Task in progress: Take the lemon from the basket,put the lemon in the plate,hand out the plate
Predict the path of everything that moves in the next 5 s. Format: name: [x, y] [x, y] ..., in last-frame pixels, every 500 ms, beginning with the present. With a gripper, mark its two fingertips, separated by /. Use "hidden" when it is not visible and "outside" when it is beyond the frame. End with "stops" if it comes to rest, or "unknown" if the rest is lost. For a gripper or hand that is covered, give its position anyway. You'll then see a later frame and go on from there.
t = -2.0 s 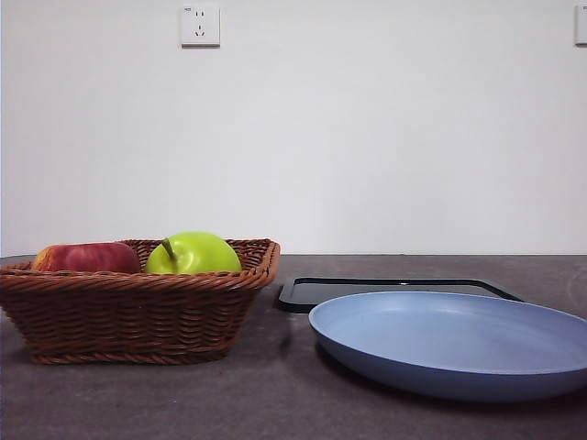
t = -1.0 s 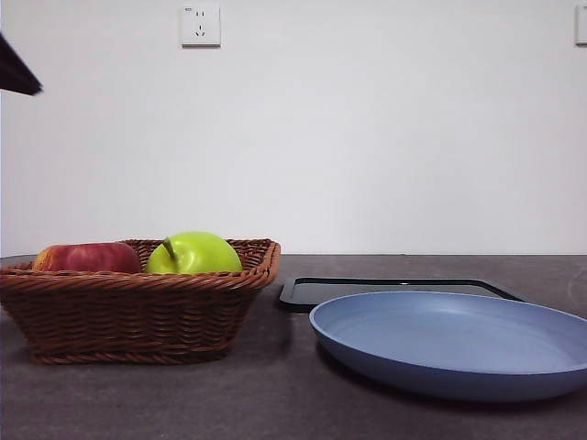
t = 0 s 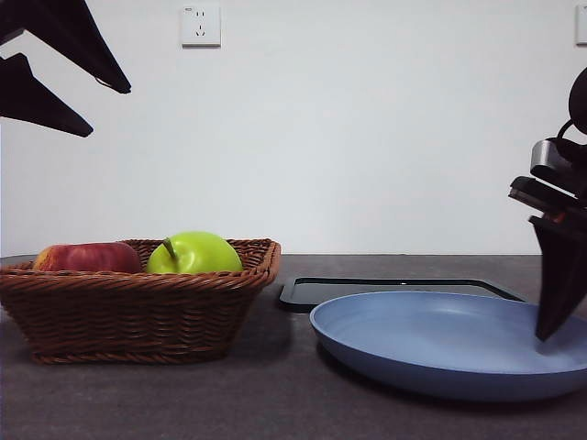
blue plate: [456, 346] [455, 325] [473, 287] [481, 278] [479, 268] [460, 247] [439, 224] [439, 226] [430, 223] [396, 269] [395, 281]
yellow lemon: hidden hidden hidden hidden hidden [267, 134] [432, 159] [429, 190] [417, 196] [386, 254] [387, 266]
left gripper: [127, 90]/[90, 133] [140, 89]/[98, 125] [172, 126]/[125, 145] [194, 238]/[148, 241] [212, 232]/[166, 230] [302, 132]/[243, 134] [483, 154]/[403, 163] [465, 168]/[381, 177] [349, 63]/[291, 99] outside outside
right gripper: [541, 337]/[585, 367] [561, 315]/[575, 331] [580, 267]/[585, 284] [585, 258]/[585, 274] [583, 250]/[585, 266] [568, 237]/[580, 254] [550, 225]/[564, 241] [552, 224]/[565, 239] [528, 212]/[541, 223] [467, 263]/[477, 273] [462, 265]/[490, 282]

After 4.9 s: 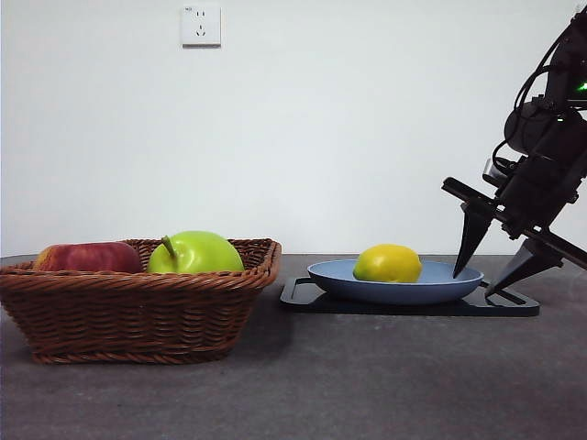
left gripper: outside outside outside [88, 18]/[82, 22] [34, 47]/[29, 53] outside outside outside outside outside outside
right gripper: [455, 277]/[486, 296] [508, 177]/[515, 179] [520, 71]/[525, 75] [538, 27]/[542, 33] [555, 60]/[559, 67] [555, 60]/[559, 67] [555, 60]/[559, 67] [555, 60]/[559, 67] [555, 60]/[559, 67] [555, 60]/[559, 67] [562, 55]/[567, 62]

